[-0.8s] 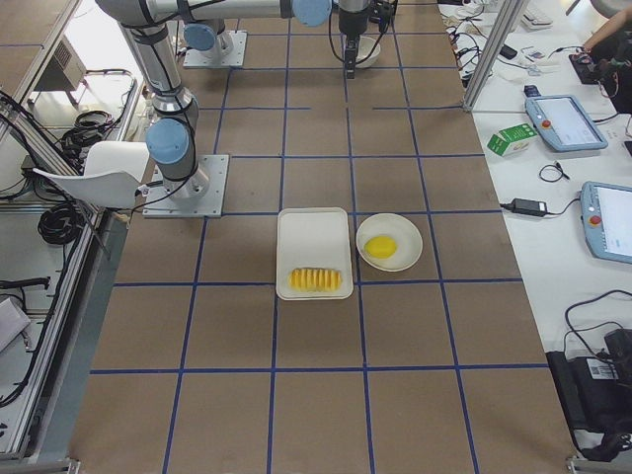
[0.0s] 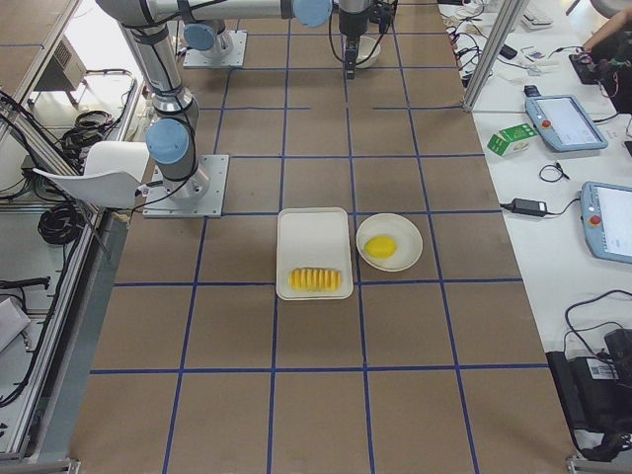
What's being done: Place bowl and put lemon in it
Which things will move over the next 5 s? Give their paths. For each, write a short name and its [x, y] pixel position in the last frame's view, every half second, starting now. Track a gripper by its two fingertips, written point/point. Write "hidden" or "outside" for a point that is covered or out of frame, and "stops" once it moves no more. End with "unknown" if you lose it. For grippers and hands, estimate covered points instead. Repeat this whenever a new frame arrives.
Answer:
yellow lemon: [380, 247] [380, 247] [380, 247] [380, 247] [380, 247] [382, 244] [383, 240] [373, 182] [363, 124] [355, 77] [354, 59]
robot's left gripper: outside outside outside outside outside outside outside [366, 19]/[365, 28] [367, 38]/[366, 46] [366, 49]/[366, 52] [369, 46]/[369, 46]
robot's right gripper: [355, 60]/[352, 80] [368, 98]/[366, 121] [381, 175]/[384, 201] [381, 222]/[385, 248] [378, 234]/[381, 259] [376, 237]/[379, 261] [381, 238]/[383, 254] [376, 193]/[376, 210] [358, 120]/[358, 134] [354, 73]/[352, 86] [355, 61]/[351, 73]

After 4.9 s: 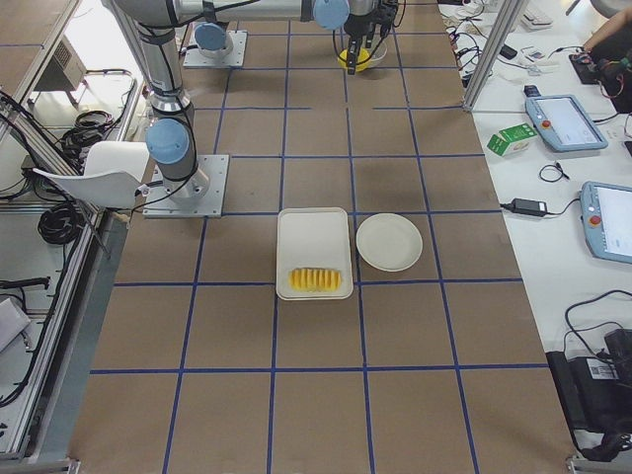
white bowl: [366, 52] [360, 71] [353, 87] [351, 93] stops
yellow lemon: [354, 59] [353, 58] [353, 57] [353, 58] [353, 61] [353, 72] [353, 83] [352, 90] [351, 96] stops
robot's left gripper: [369, 47]/[369, 47] [367, 52]/[367, 52] [355, 83]/[355, 83] [349, 95]/[349, 95] [352, 90]/[352, 91] [355, 67]/[357, 75] [360, 18]/[361, 29] outside outside outside outside
robot's right gripper: [354, 62]/[351, 74] [355, 60]/[351, 71] [353, 61]/[348, 73] [350, 59]/[347, 70] [354, 64]/[352, 76] [353, 74]/[352, 84] [350, 84]/[350, 95] [350, 94]/[351, 104] [349, 94]/[349, 110] [355, 69]/[356, 86] [341, 53]/[336, 72]

